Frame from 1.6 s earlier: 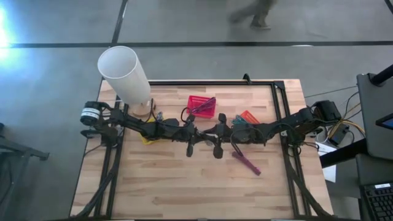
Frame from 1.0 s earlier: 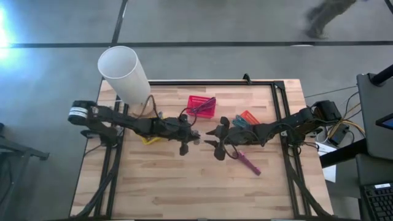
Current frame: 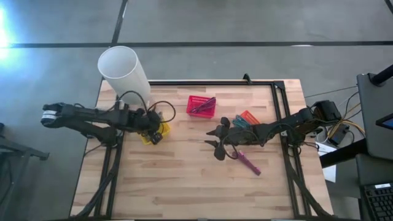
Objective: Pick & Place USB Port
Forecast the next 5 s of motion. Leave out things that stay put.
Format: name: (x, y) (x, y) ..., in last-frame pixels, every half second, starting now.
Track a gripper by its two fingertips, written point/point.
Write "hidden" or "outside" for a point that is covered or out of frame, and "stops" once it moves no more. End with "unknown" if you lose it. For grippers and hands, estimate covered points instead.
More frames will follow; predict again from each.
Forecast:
purple coiled USB cable: (246, 163) (246, 163) (246, 163) (246, 163) (246, 163) (246, 163) (246, 163) (244, 161) (241, 158) (235, 152) (225, 142)
robot's left gripper: (157, 126)/(158, 126) (155, 127)/(156, 128) (154, 123)/(157, 127) (164, 118)/(167, 122) (179, 121)/(181, 126) (178, 123)/(180, 128) (178, 124)/(180, 128) (178, 124)/(180, 128) (179, 123)/(182, 128) (180, 124)/(182, 128) (197, 129)/(197, 134)
robot's right gripper: (205, 141)/(206, 135) (207, 142)/(208, 136) (207, 141)/(208, 136) (207, 145)/(208, 140) (211, 150)/(211, 144) (228, 159)/(229, 153) (244, 162)/(247, 157) (244, 161)/(247, 156) (243, 160)/(244, 158) (232, 148)/(232, 148) (222, 135)/(222, 135)

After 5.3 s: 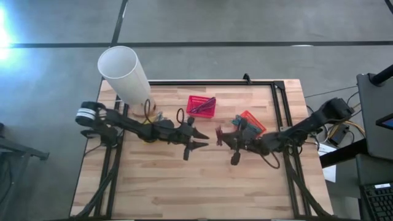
purple coiled USB cable: (219, 136) (217, 137) (216, 138) (215, 139) (211, 126) (206, 114) (201, 104) stops
robot's left gripper: (208, 137)/(208, 142) (217, 139)/(217, 145) (218, 139)/(217, 143) (217, 141)/(217, 142) (211, 134)/(211, 134) (202, 105)/(202, 105) (199, 103)/(199, 104) (196, 100)/(196, 100) (196, 99)/(197, 102) (196, 98)/(197, 101) (184, 122)/(185, 123)
robot's right gripper: (219, 135)/(219, 135) (214, 138)/(214, 137) (214, 139)/(214, 138) (214, 141)/(215, 137) (220, 138)/(222, 130) (224, 136)/(226, 128) (224, 136)/(226, 128) (224, 136)/(226, 128) (224, 136)/(226, 128) (231, 135)/(233, 127) (242, 145)/(241, 137)

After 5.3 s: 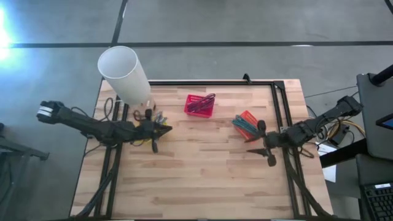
robot's left gripper: (172, 126)/(173, 127) (163, 125)/(163, 126) (158, 124)/(159, 125) (156, 127)/(157, 128) (155, 130)/(155, 131) stops
robot's right gripper: (246, 150)/(244, 142) (253, 153)/(251, 145) stops

